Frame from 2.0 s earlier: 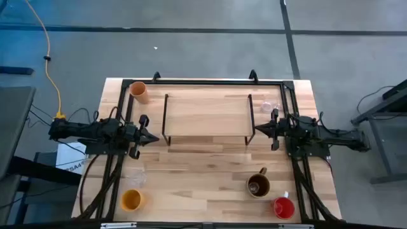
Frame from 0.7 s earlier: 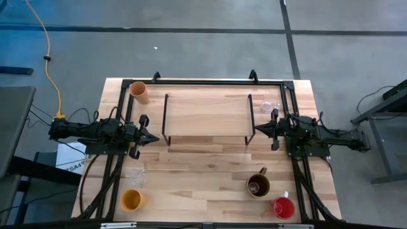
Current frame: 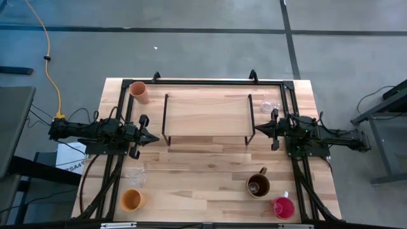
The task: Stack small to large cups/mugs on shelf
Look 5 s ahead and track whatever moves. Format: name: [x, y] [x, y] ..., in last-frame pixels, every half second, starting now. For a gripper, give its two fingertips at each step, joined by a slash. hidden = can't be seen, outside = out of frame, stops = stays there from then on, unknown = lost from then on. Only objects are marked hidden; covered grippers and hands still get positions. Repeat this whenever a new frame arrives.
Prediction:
robot's left gripper: [159, 140]/[159, 140] [159, 140]/[159, 140] [159, 140]/[159, 140] [159, 140]/[159, 140] [159, 140]/[159, 140] [159, 140]/[159, 140] [159, 140]/[159, 140] [159, 140]/[159, 140] [159, 139]/[159, 139] [159, 140]/[159, 140] [150, 127]/[150, 127]
robot's right gripper: [255, 127]/[255, 127] [255, 127]/[255, 127] [255, 127]/[255, 127] [255, 127]/[255, 127] [255, 127]/[255, 127] [255, 127]/[255, 127] [272, 119]/[272, 119] [274, 117]/[274, 117] [269, 121]/[269, 121] [269, 120]/[269, 120] [271, 111]/[271, 109]

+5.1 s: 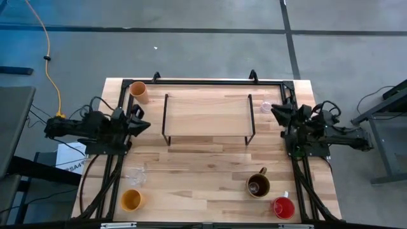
robot's left gripper: [151, 125]/[151, 125] [167, 112]/[169, 118] [166, 114]/[167, 121] [157, 108]/[159, 114] [160, 114]/[160, 121] [159, 114]/[160, 121] [157, 132]/[157, 133] [160, 106]/[160, 106] [146, 94]/[146, 94] [138, 94]/[145, 98] [141, 91]/[151, 97]
robot's right gripper: [270, 108]/[270, 104] [265, 95]/[273, 88] [272, 103]/[281, 98] [267, 93]/[276, 88] [257, 96]/[261, 86] [248, 115]/[247, 106] [248, 113]/[248, 105] [246, 112]/[247, 105] stops

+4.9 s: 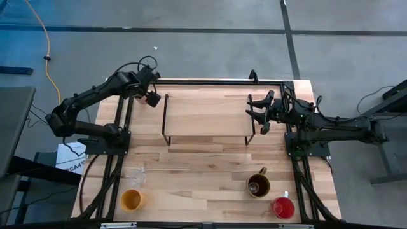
terracotta plastic cup: [139, 92] [139, 92] [139, 92] [139, 92] [140, 93] [139, 88] [137, 80] [141, 80] [155, 90] [168, 100] [176, 104]
robot's left gripper: [140, 90]/[150, 96] [141, 94]/[150, 99] [139, 94]/[147, 100] [139, 93]/[147, 98] [140, 93]/[148, 97] [143, 94]/[145, 95] [143, 94]/[143, 94] [153, 61]/[153, 61] [176, 85]/[176, 85] [175, 111]/[175, 111] [173, 107]/[173, 107]
robot's right gripper: [246, 110]/[247, 103] [246, 108]/[247, 101] [248, 100]/[250, 96] [249, 99]/[251, 94] [249, 99]/[251, 94] [251, 97]/[252, 92] stops

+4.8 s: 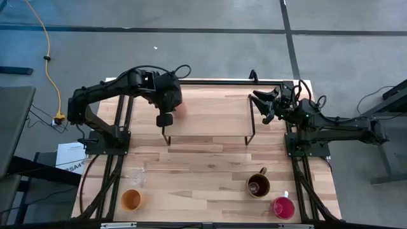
terracotta plastic cup: [176, 106] [176, 102] [176, 98] [173, 95] [172, 94] [173, 96] stops
robot's left gripper: [175, 111]/[175, 111] [179, 94]/[179, 94] [177, 94]/[177, 94] [171, 96]/[171, 96] [174, 97]/[174, 97] [174, 102]/[174, 103] [172, 102]/[173, 103] [171, 99]/[176, 106] [167, 93]/[172, 102] [169, 56]/[170, 66] [144, 50]/[140, 59]
robot's right gripper: [251, 96]/[253, 92] [251, 96]/[253, 92] [251, 96]/[253, 92] [251, 96]/[253, 92] [251, 96]/[253, 91] [251, 96]/[253, 91] [252, 96]/[253, 91] [252, 96]/[253, 91] [252, 96]/[253, 91] [263, 87]/[264, 82] [257, 84]/[259, 79]

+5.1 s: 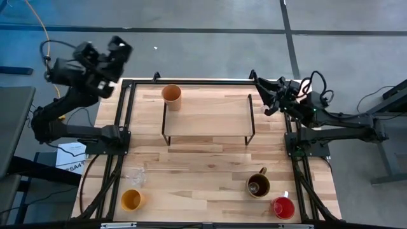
robot's left gripper: [130, 46]/[125, 55] [128, 54]/[122, 63] [148, 76]/[141, 82] [150, 77]/[143, 82] [160, 87]/[159, 88] [163, 111]/[163, 111] [163, 126]/[163, 126] [166, 125]/[165, 128] [149, 122]/[148, 123] [151, 121]/[151, 121] [162, 122]/[161, 123]
robot's right gripper: [256, 84]/[258, 79] [254, 85]/[256, 79] [254, 85]/[256, 79] [255, 84]/[257, 79] [255, 84]/[257, 79] [243, 84]/[243, 84] [229, 100]/[229, 100] stops

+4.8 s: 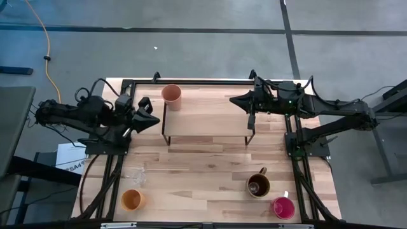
yellow-orange plastic cup: [133, 200] [133, 200] [133, 200] [133, 200] [133, 200] [131, 201] [123, 206] [162, 157] [183, 127] [177, 120] [174, 121]
robot's left gripper: [159, 121]/[159, 121] [166, 136]/[163, 143] [135, 174]/[131, 185] [133, 186]/[129, 197] [134, 186]/[132, 197] [133, 189]/[133, 192] [125, 195]/[124, 196] [152, 148]/[152, 148] [175, 119]/[175, 119] [168, 112]/[168, 112] [158, 116]/[158, 116]

